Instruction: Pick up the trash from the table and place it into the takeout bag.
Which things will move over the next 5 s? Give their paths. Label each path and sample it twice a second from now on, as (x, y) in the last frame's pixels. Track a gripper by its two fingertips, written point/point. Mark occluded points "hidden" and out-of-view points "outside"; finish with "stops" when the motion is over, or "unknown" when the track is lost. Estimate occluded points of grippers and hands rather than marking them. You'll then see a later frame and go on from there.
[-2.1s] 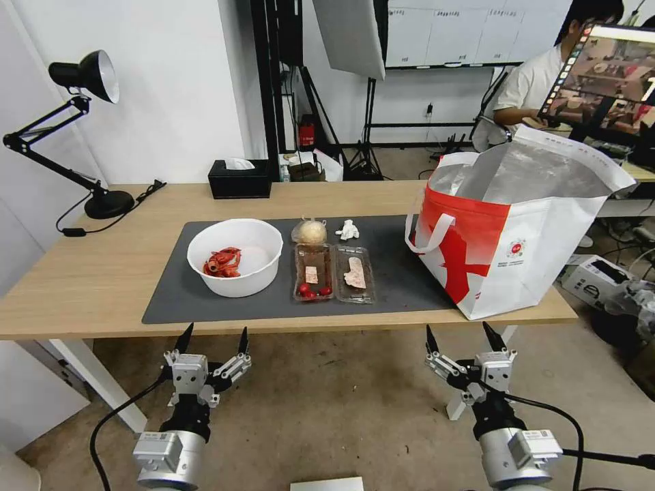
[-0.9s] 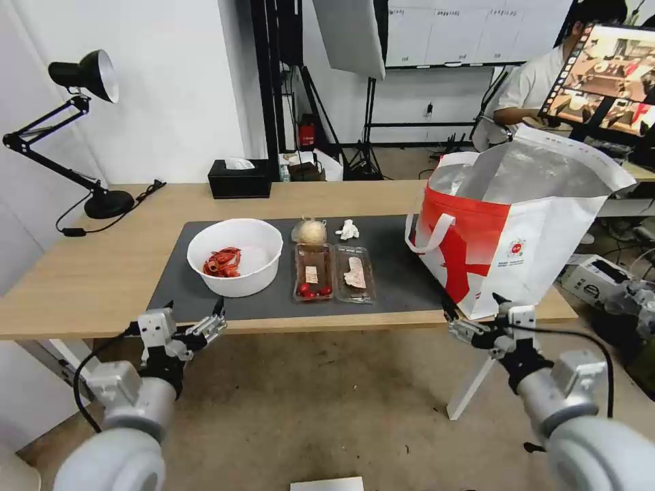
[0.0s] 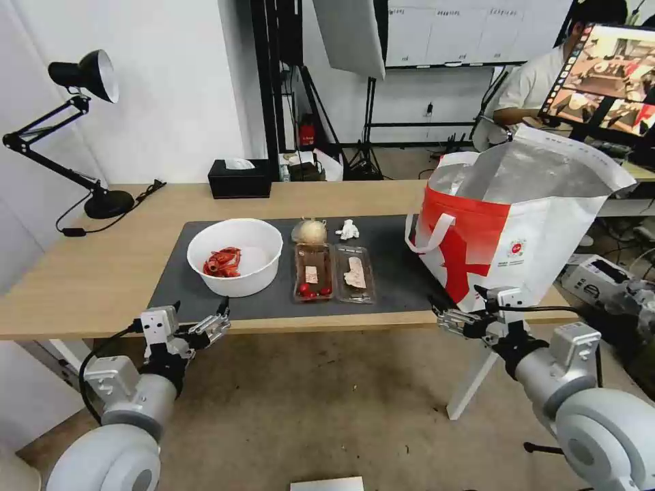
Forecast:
robot's left gripper: (177, 303)/(228, 297) (187, 289)/(237, 289) (174, 297)/(225, 295) (172, 301)/(223, 299) (169, 306)/(220, 303) (165, 327)/(215, 323) (163, 330)/(214, 326) stops
robot's right gripper: (475, 287)/(428, 294) (431, 293)/(406, 269) (376, 301)/(368, 266) (364, 304)/(355, 268) (361, 313)/(350, 278) (357, 306)/(346, 271) (353, 308)/(342, 273) (354, 307)/(342, 272) (345, 303)/(334, 268) (345, 299)/(333, 264) (362, 294)/(344, 262)

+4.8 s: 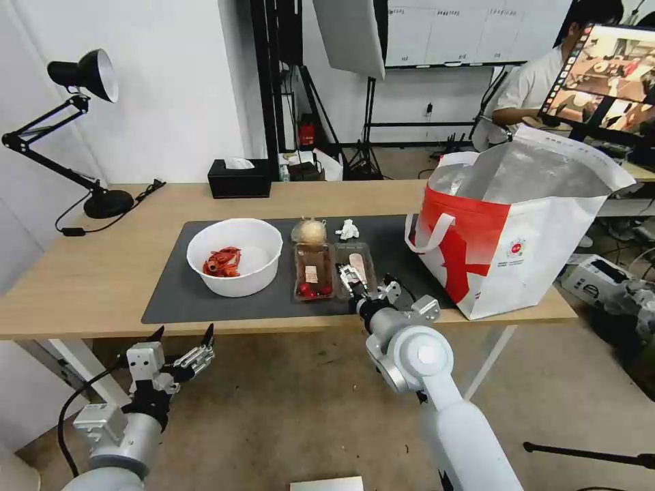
clear plastic clamshell container: (334, 271) (333, 268) (323, 265) (316, 268) stops
robot's left gripper: (160, 330)/(212, 326) (159, 330)/(211, 326) (160, 331)/(212, 326) (159, 333)/(211, 328) (155, 330)/(208, 326) (156, 324)/(209, 321) (170, 314)/(221, 312) (190, 307)/(237, 305) (233, 298)/(268, 291) (251, 294)/(282, 286) (257, 300)/(284, 289)
robot's right gripper: (353, 298)/(337, 265) (372, 279)/(351, 250) (349, 264)/(327, 236) (314, 266)/(292, 236) (314, 258)/(289, 231) (316, 196)/(289, 210) (311, 226)/(304, 232) (308, 238)/(308, 238) (310, 244)/(310, 244) (311, 247)/(311, 247) (308, 249)/(308, 249)

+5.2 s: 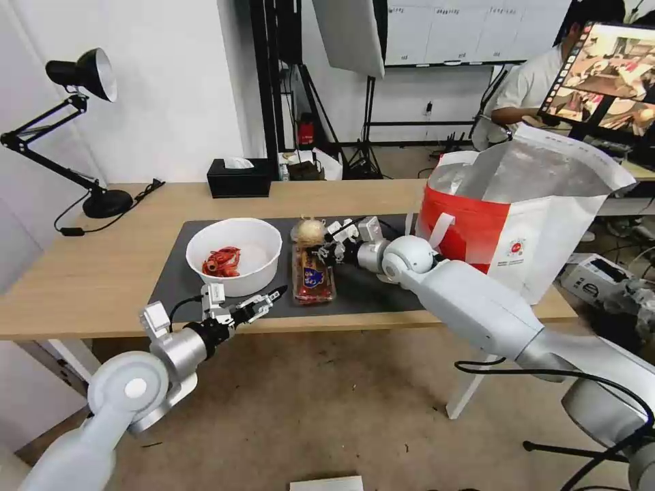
clear plastic clamshell container: (313, 273) (313, 274) (314, 273) (315, 273) (315, 273) (315, 273) (315, 272) (313, 268) (315, 258) (312, 205) (357, 147)
robot's left gripper: (258, 298)/(285, 286) (266, 295)/(291, 282) (278, 298)/(304, 285) (283, 296)/(310, 281) (286, 292)/(312, 276) (288, 289)/(314, 273) (294, 285)/(307, 278) (299, 280)/(299, 280) (307, 266)/(307, 266) (290, 219)/(290, 219) (328, 152)/(328, 152)
robot's right gripper: (308, 250)/(307, 250) (307, 250)/(307, 250) (311, 250)/(311, 250) (312, 250)/(312, 250) (310, 250)/(310, 250) (311, 250)/(311, 250) (310, 250)/(309, 250) (313, 247)/(313, 247) (332, 213)/(332, 213) (382, 235)/(370, 241) (427, 313)/(390, 332)

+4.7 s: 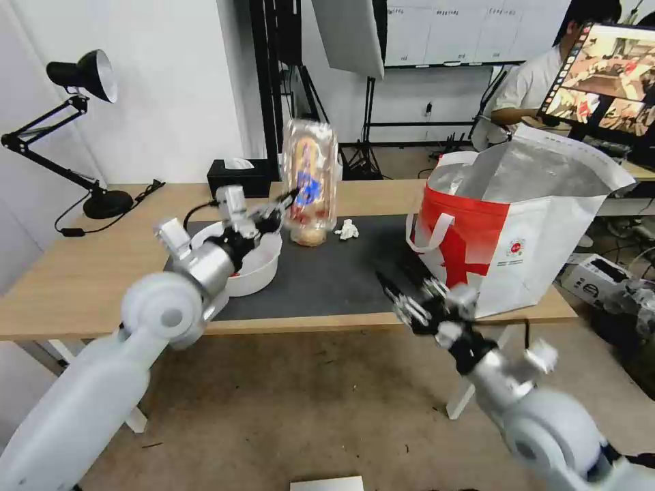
clear plastic clamshell container: (310, 175) (387, 129) (463, 104) (503, 120) (499, 140) hidden hidden hidden hidden hidden hidden
robot's left gripper: (298, 183)/(299, 183) (366, 133)/(367, 133) (468, 114)/(468, 114) (487, 135)/(487, 135) (477, 153)/(478, 153) (478, 149)/(501, 154) (470, 143)/(522, 154) (387, 149)/(435, 161) (282, 195)/(324, 206) (249, 234)/(293, 247) (198, 287)/(246, 295)
robot's right gripper: (404, 269)/(382, 280) (429, 327)/(384, 349) (417, 347)/(372, 371) (418, 344)/(373, 367) (417, 346)/(372, 369) (417, 346)/(372, 368) (424, 343)/(378, 365) (432, 335)/(384, 356) (451, 314)/(402, 332) (454, 311)/(404, 327) (449, 316)/(400, 332)

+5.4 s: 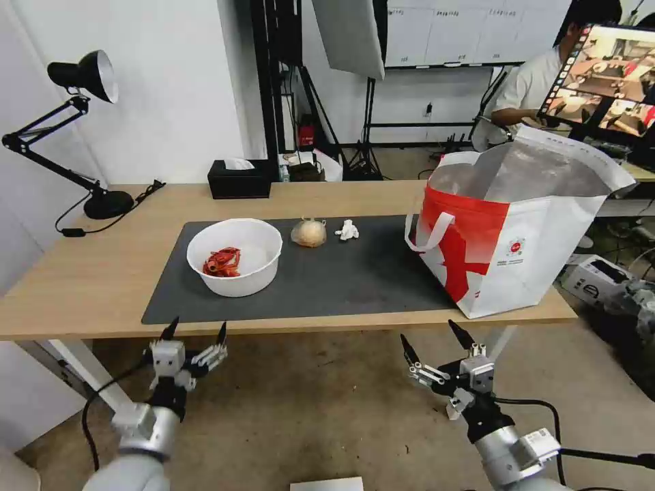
robot's left gripper: (174, 329)/(224, 332) (171, 351)/(220, 352) (171, 350)/(220, 351) (171, 349)/(221, 350) (169, 348)/(219, 350) (168, 344)/(218, 346) (164, 343)/(215, 345) (155, 344)/(206, 344) (160, 343)/(212, 344) stops
robot's right gripper: (451, 325)/(403, 338) (445, 337)/(399, 349) (444, 339)/(398, 351) (442, 340)/(396, 352) (434, 329)/(388, 343) (410, 275)/(368, 293) (384, 248)/(346, 264) (371, 218)/(333, 223) (380, 214)/(343, 218) (381, 219)/(346, 223) (376, 220)/(343, 226)

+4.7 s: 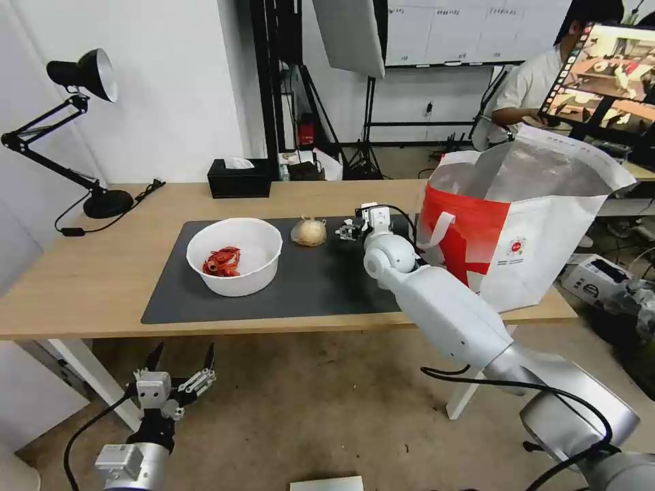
crumpled white tissue: (348, 230) (348, 230) (348, 230) (348, 230) (349, 230) (351, 228) (353, 226) (357, 211) (362, 191) (382, 161) (472, 110)
robot's right gripper: (380, 219)/(345, 224) (374, 220)/(341, 226) (368, 219)/(336, 226) (365, 219)/(333, 227) (362, 225)/(334, 231) (354, 232)/(343, 234) (351, 229)/(351, 229) (363, 209)/(363, 209) (359, 192)/(359, 192) (378, 161)/(378, 161) (480, 104)/(479, 104)

